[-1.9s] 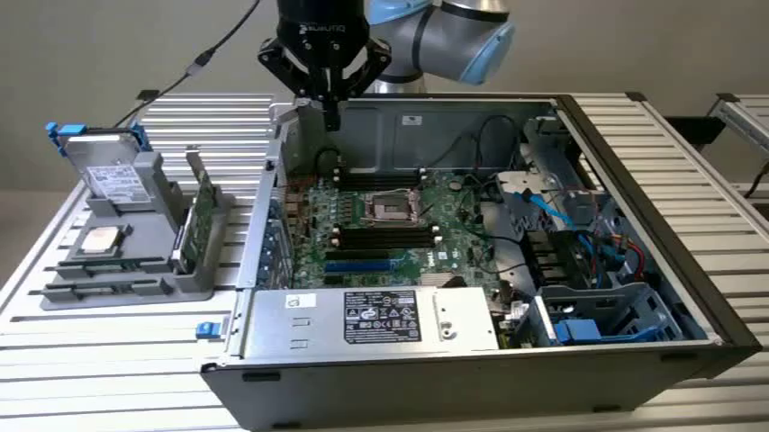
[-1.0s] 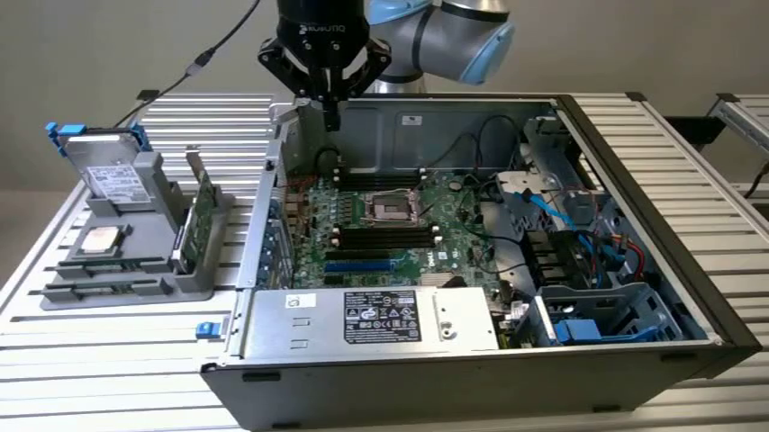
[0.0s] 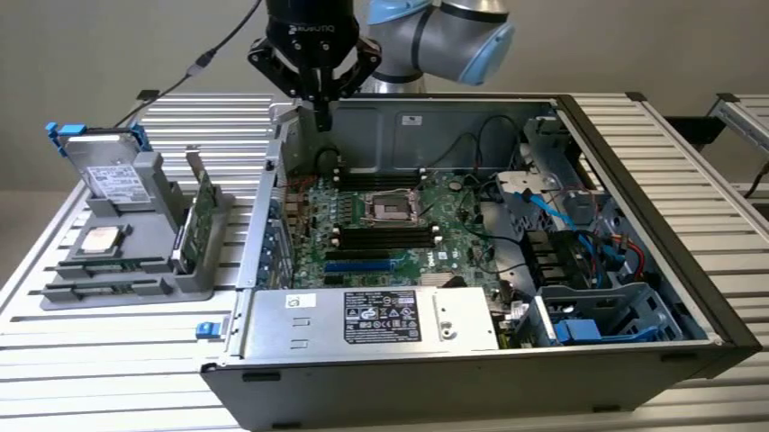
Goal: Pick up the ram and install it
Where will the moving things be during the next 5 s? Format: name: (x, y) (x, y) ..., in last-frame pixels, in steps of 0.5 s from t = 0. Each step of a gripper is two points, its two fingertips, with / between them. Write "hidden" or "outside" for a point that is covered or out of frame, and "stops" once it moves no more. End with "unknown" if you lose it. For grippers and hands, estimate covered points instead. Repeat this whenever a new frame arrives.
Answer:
gripper: (325, 124)/(325, 124) (306, 123)/(306, 123) (285, 124)/(285, 124) (265, 124)/(265, 124) (243, 124)/(243, 124) (220, 125)/(220, 125) (196, 125)/(196, 125) (173, 125)/(172, 125) (150, 126)/(150, 126) (129, 129)/(128, 129) (108, 132)/(108, 132)

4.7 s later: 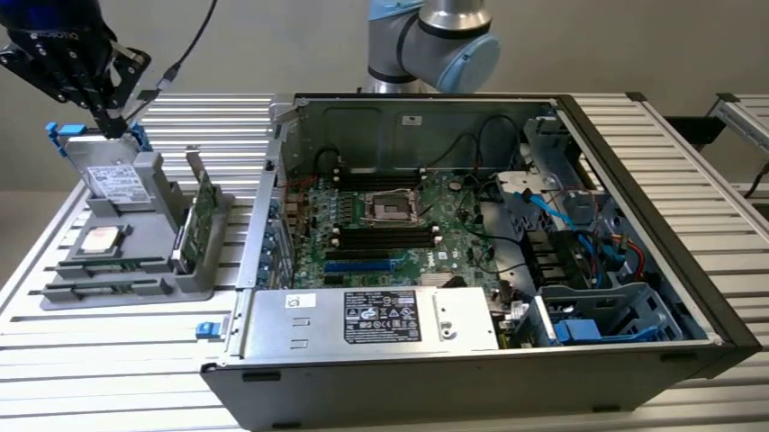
gripper: (120, 130)/(120, 130) (101, 133)/(101, 133) (90, 137)/(90, 137) (84, 141)/(83, 141) (79, 145)/(79, 145) (76, 150)/(76, 150) (73, 156)/(73, 156) (72, 163)/(72, 163) (74, 169)/(74, 169) stops

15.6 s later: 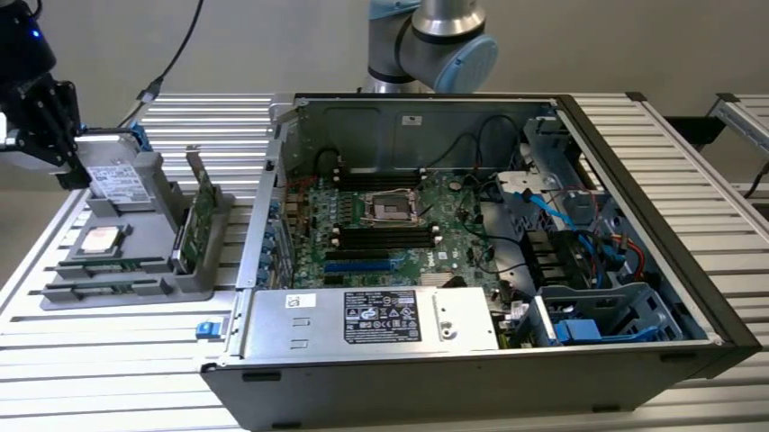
gripper: (78, 183)/(78, 183) (79, 183)/(78, 184) (82, 175)/(73, 191) (80, 178)/(69, 197) (77, 184)/(67, 203) (77, 190)/(66, 209) (77, 196)/(66, 215) (77, 201)/(67, 220) (79, 207)/(69, 226) (80, 212)/(71, 231) (82, 217)/(73, 236)

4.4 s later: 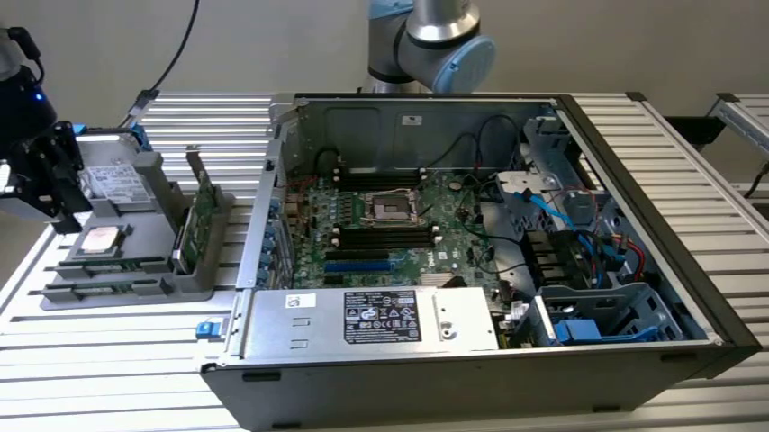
gripper: (80, 211)/(70, 230) (82, 216)/(72, 235) (82, 223)/(73, 242) (81, 232)/(71, 252) (80, 243)/(71, 263) (81, 253)/(71, 274) (84, 261)/(75, 282) (93, 265)/(84, 286) (103, 269)/(95, 289) (112, 272)/(104, 293) (116, 276)/(109, 296)

